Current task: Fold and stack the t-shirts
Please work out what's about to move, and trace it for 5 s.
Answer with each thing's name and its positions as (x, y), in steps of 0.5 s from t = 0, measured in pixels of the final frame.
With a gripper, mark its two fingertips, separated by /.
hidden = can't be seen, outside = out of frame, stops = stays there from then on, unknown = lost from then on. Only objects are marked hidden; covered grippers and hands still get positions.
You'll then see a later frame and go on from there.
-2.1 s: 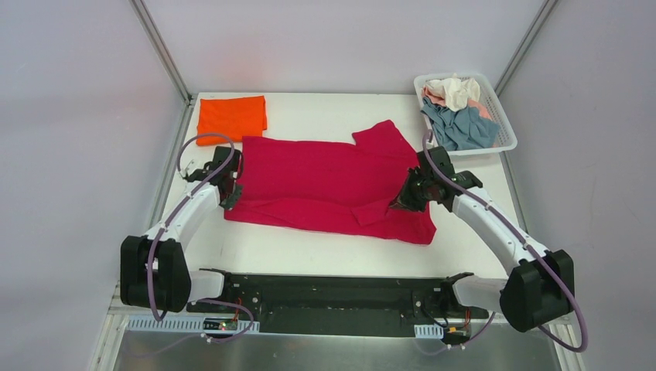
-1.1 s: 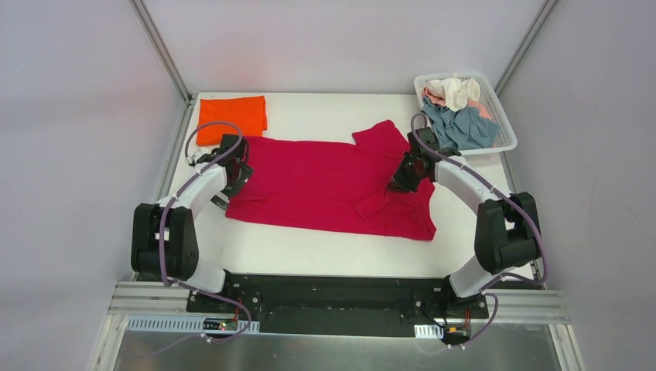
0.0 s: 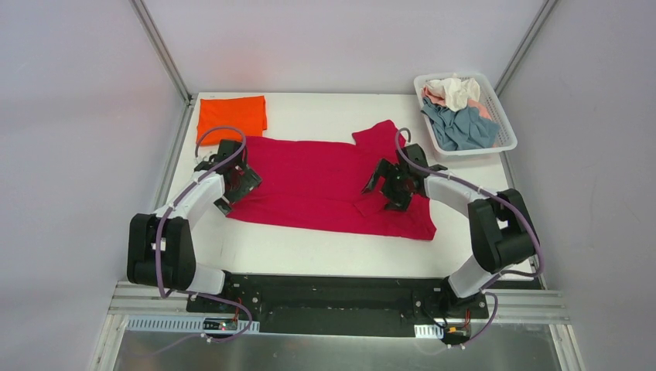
crimson t-shirt: (335, 184) (335, 184) (335, 184) (335, 184) (335, 184) (335, 184) (335, 191) (334, 208) (333, 216) stops
left gripper: (228, 213)/(259, 181) (229, 204)/(262, 175) (232, 196)/(266, 170) (237, 194)/(270, 169) (239, 196)/(274, 173) (242, 195)/(277, 173) (241, 204)/(275, 181) (236, 235)/(271, 208) (232, 249)/(268, 220) (229, 230)/(266, 203) (224, 211)/(260, 183)
right gripper: (364, 191)/(386, 209) (365, 167)/(390, 187) (367, 168)/(395, 187) (372, 196)/(399, 211) (376, 201)/(403, 216) (380, 205)/(408, 220) (385, 215)/(414, 231) (393, 233)/(421, 252) (395, 243)/(422, 264) (390, 225)/(416, 244) (392, 217)/(417, 239)

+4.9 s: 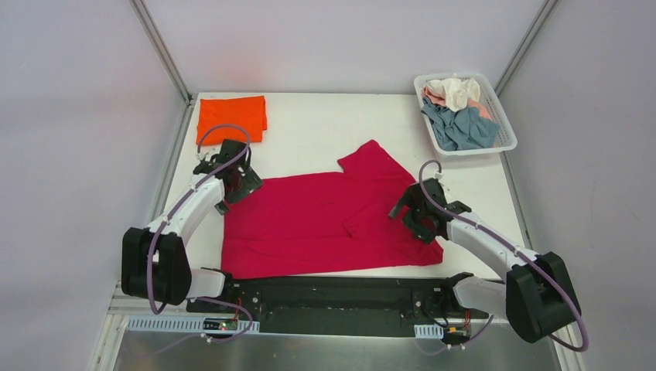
left gripper: (223, 213)/(260, 184) (224, 195)/(256, 168) (228, 188)/(252, 167) (229, 189)/(243, 179) (231, 191)/(235, 189) (231, 187)/(235, 186) (232, 187)/(235, 185) (232, 182)/(236, 181) (235, 171)/(238, 170) (235, 174)/(238, 173) (234, 188)/(238, 186)
right gripper: (391, 216)/(415, 237) (403, 227)/(428, 254) (396, 180)/(420, 200) (383, 148)/(407, 165) (373, 127)/(396, 140) (371, 138)/(394, 144) (374, 148)/(391, 150) (381, 150)/(387, 151) (388, 142)/(392, 143) (387, 142)/(390, 143) (389, 162)/(392, 164)

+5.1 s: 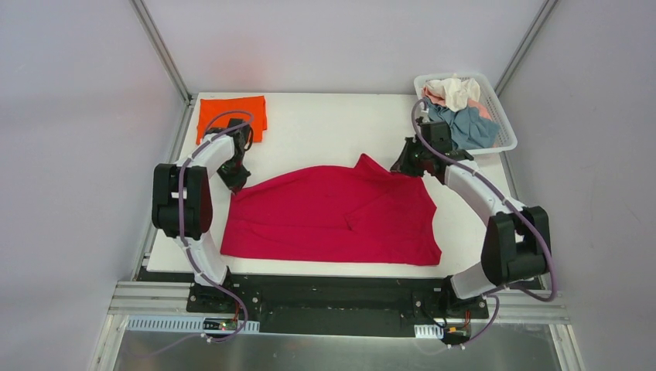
crimson t-shirt: (334, 215) (332, 225) stops
left gripper: (234, 193)/(238, 191) (228, 201)/(232, 199) (226, 207)/(230, 205) (226, 213)/(231, 211) (217, 222)/(237, 211) (211, 226)/(242, 206) (217, 214)/(253, 186) (234, 217)/(267, 196) (233, 222)/(266, 203) stops
right gripper: (391, 170)/(394, 172) (402, 186)/(405, 189) (406, 196)/(409, 199) (406, 211)/(409, 214) (408, 225)/(416, 233) (405, 229)/(421, 245) (383, 201)/(407, 220) (365, 200)/(390, 215) (362, 209)/(388, 220) (348, 245)/(375, 245) (366, 239)/(387, 239)

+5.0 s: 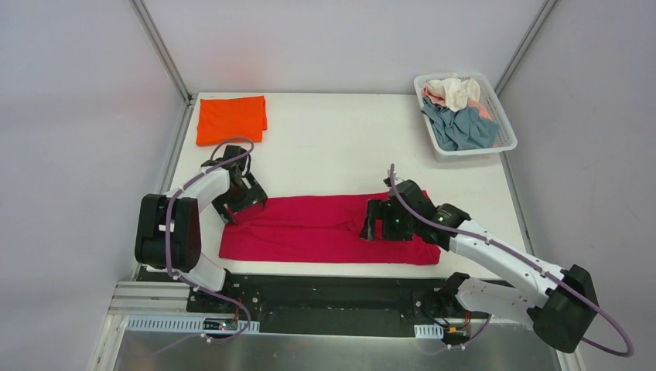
crimson t-shirt: (331, 229) (331, 229) (331, 229) (330, 230) (330, 229) (331, 228) (331, 227) (326, 205) (326, 194) stops
left gripper: (232, 222)/(265, 204) (232, 222)/(265, 204) (232, 222)/(265, 204) (232, 222)/(265, 204) (228, 221)/(261, 202) (223, 219)/(256, 199) (219, 217)/(251, 197) (222, 224)/(255, 202) (235, 215)/(273, 197) (261, 229)/(303, 225) (283, 244)/(323, 245)
right gripper: (366, 239)/(387, 239) (359, 235)/(372, 234) (361, 237)/(366, 236) (361, 239)/(365, 239) (366, 231)/(377, 237) (373, 220)/(392, 233) (381, 210)/(407, 230) (374, 157)/(398, 178) (377, 134)/(402, 152) (355, 157)/(383, 172) (348, 142)/(372, 159)

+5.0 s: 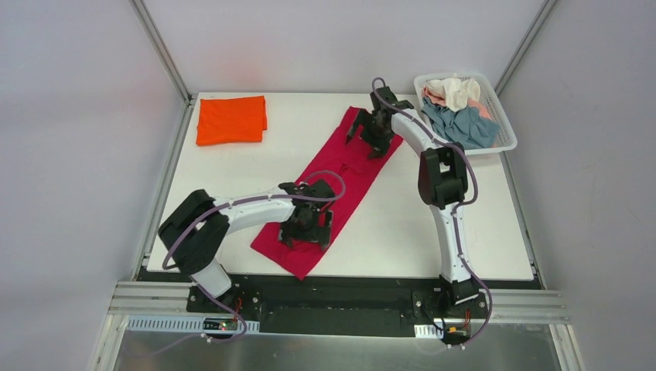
crimson t-shirt: (329, 192) (339, 168) (341, 168) (341, 168) (341, 168) (341, 168) (341, 173) (339, 178) (340, 163) (339, 154) (339, 151)
left gripper: (285, 245)/(325, 247) (331, 230)/(370, 229) (340, 223)/(380, 229) (281, 235)/(320, 235) (292, 243)/(319, 241) (308, 242)/(315, 242) (308, 247)/(313, 245) (303, 252)/(306, 250) (310, 211)/(313, 208) (314, 175)/(317, 172) (311, 162)/(315, 160)
right gripper: (347, 140)/(371, 158) (348, 104)/(362, 125) (354, 97)/(373, 118) (385, 155)/(409, 175) (372, 224)/(393, 238) (367, 239)/(377, 247) (370, 250)/(373, 253) (369, 251)/(371, 253) (366, 214)/(368, 217) (365, 179)/(368, 182) (364, 163)/(367, 166)

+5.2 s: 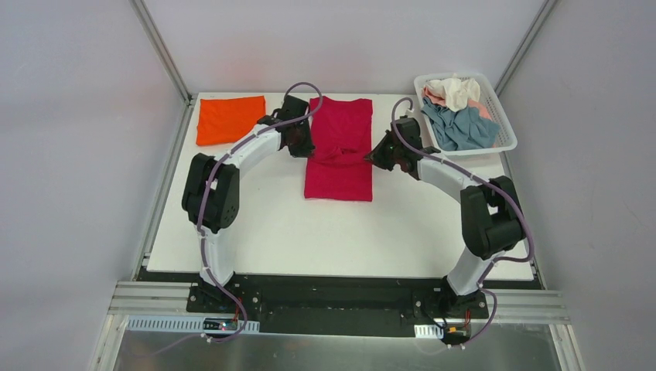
crimson t-shirt: (339, 150) (339, 150) (339, 150) (339, 150) (339, 150) (339, 150) (339, 150) (340, 149) (339, 152) (337, 155) (334, 174)
left gripper: (310, 157)/(314, 155) (311, 160)/(315, 158) (283, 165)/(317, 154) (272, 185)/(307, 172) (261, 206)/(297, 191) (278, 203)/(302, 190) (300, 195)/(309, 187) (306, 193)/(309, 190) (305, 197)/(308, 194) (304, 202)/(307, 200) (300, 222)/(304, 219)
right gripper: (364, 157)/(367, 160) (365, 158)/(368, 161) (362, 147)/(380, 165) (346, 139)/(368, 154) (331, 131)/(355, 142) (347, 158)/(371, 172) (368, 191)/(390, 207) (369, 192)/(382, 205) (368, 198)/(376, 207) (367, 205)/(371, 209) (362, 222)/(365, 225)

